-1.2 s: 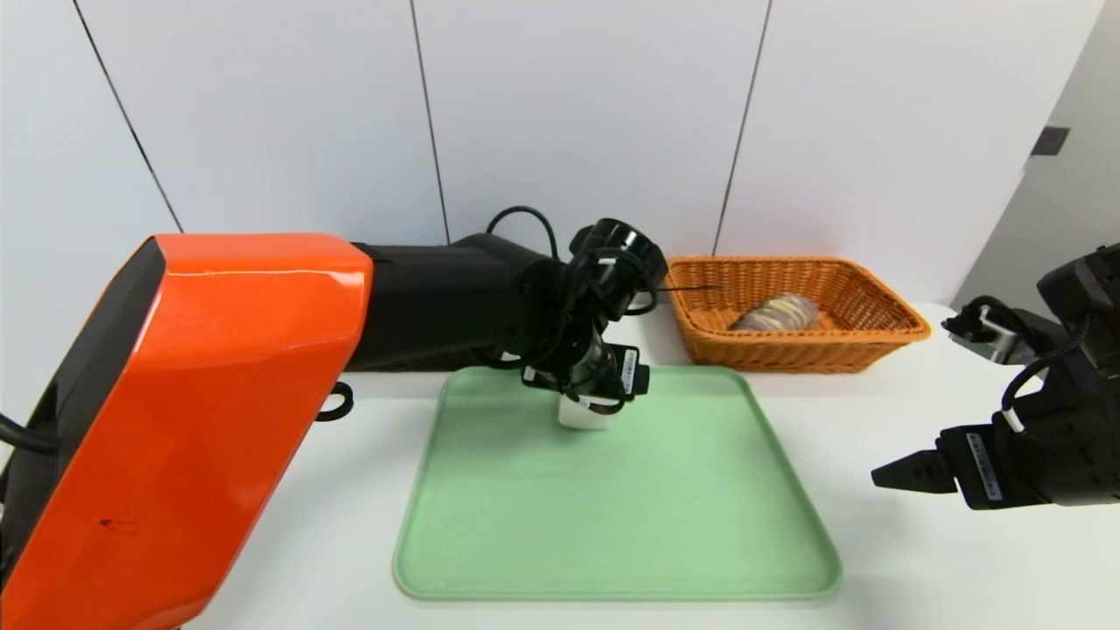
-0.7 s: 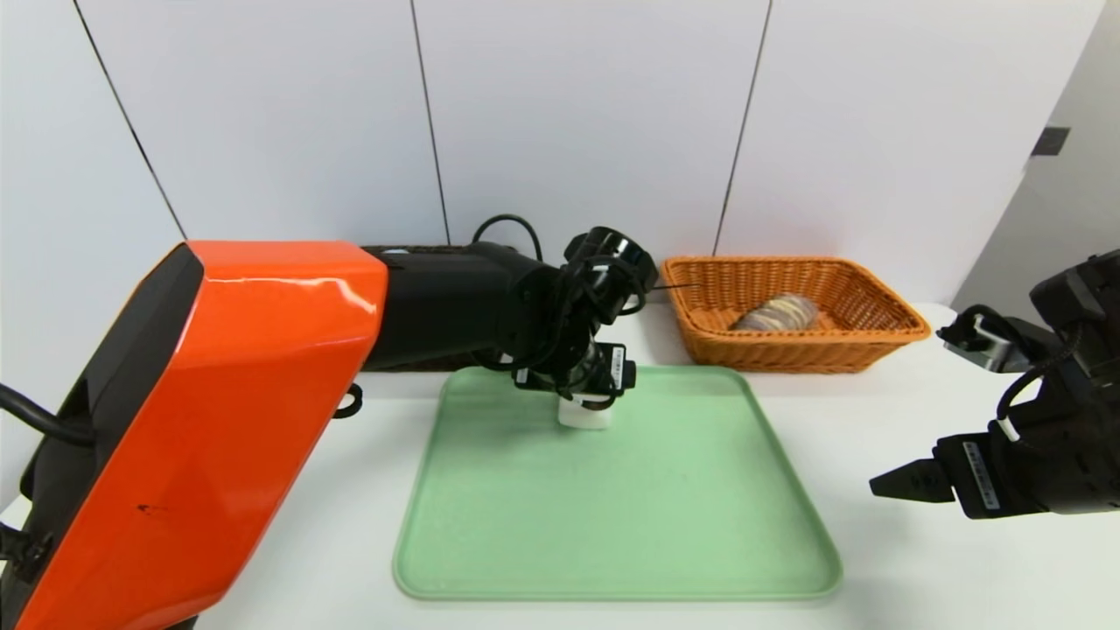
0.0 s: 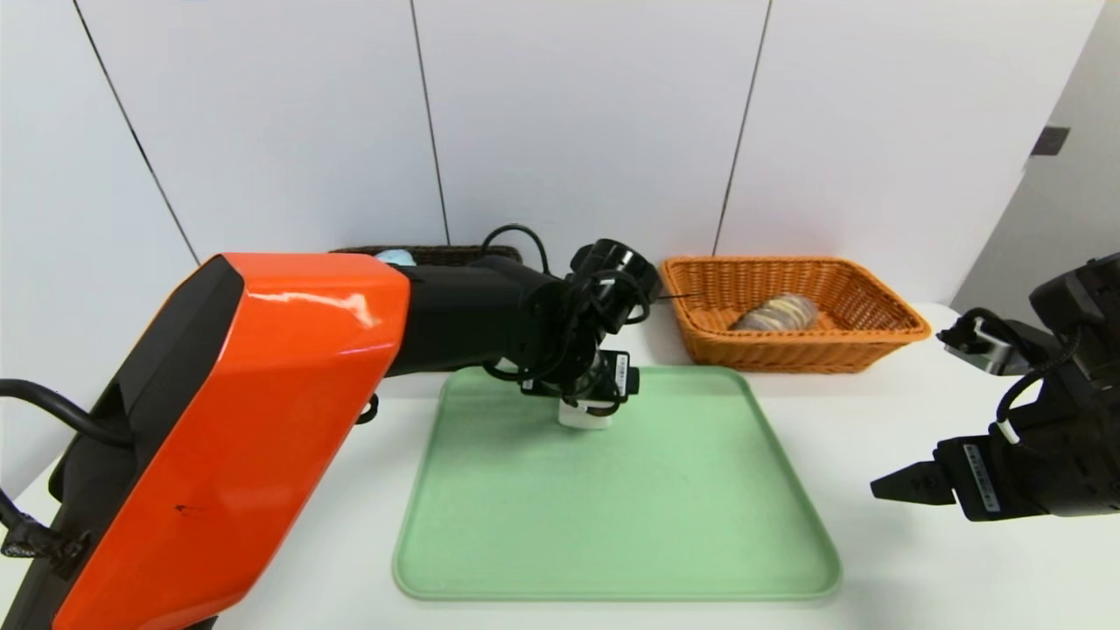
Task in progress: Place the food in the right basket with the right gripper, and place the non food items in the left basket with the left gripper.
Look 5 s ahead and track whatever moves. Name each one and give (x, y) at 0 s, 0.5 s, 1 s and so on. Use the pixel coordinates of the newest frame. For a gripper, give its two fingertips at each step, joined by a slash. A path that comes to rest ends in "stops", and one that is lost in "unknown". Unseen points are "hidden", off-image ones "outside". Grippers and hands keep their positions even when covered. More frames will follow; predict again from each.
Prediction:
white soap bar: (585, 409) (585, 409) (580, 409) (576, 401) (577, 353) (524, 291) (455, 254) (456, 278) (459, 293) (463, 300) (467, 307)
robot's left gripper: (546, 379)/(622, 385) (546, 384)/(621, 391) (560, 388)/(607, 392) (560, 382)/(603, 385) (573, 345)/(621, 348) (513, 250)/(563, 254) (431, 224)/(475, 223) (444, 259)/(484, 259) (440, 279)/(477, 279) (445, 290)/(481, 291) (446, 294)/(482, 295)
robot's right gripper: (881, 491)/(976, 480) (883, 493)/(978, 482) (883, 495)/(979, 484) (883, 502)/(978, 490) (886, 508)/(981, 495) (887, 505)/(982, 493) (892, 505)/(989, 491) (902, 496)/(1002, 485) stops

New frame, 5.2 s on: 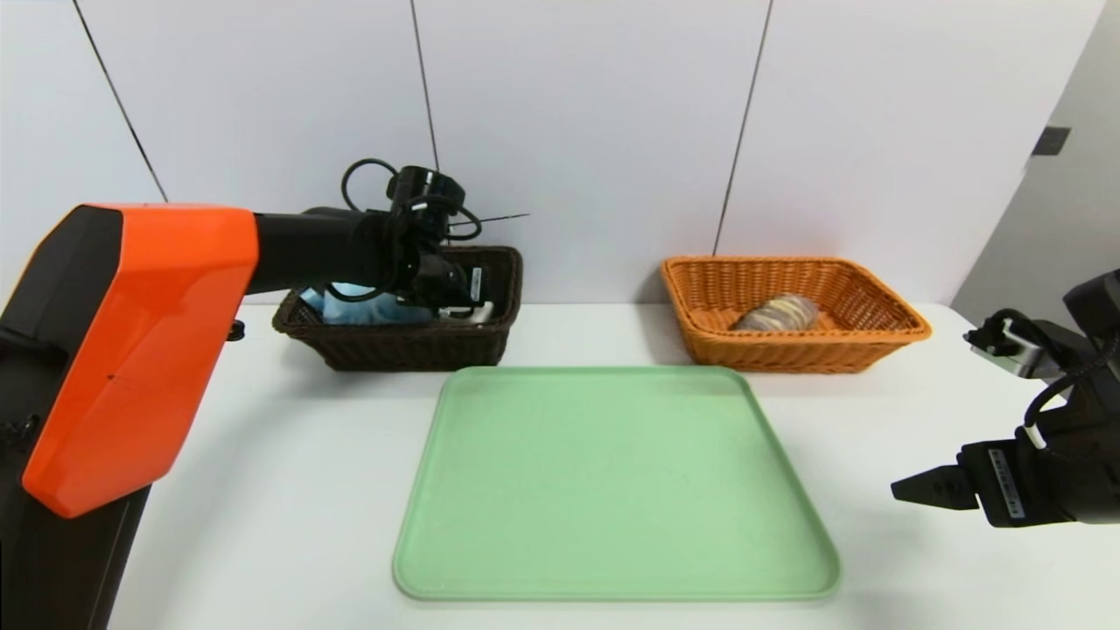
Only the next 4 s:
robot's left gripper: (443, 294)/(485, 295) (432, 280)/(489, 280) (335, 196)/(420, 193) (71, 310)/(197, 323) outside outside outside outside outside
robot's right gripper: (900, 493)/(999, 481) (901, 494)/(1000, 482) (876, 441)/(969, 428) (856, 393)/(927, 350) (986, 437)/(1090, 396) outside outside outside outside

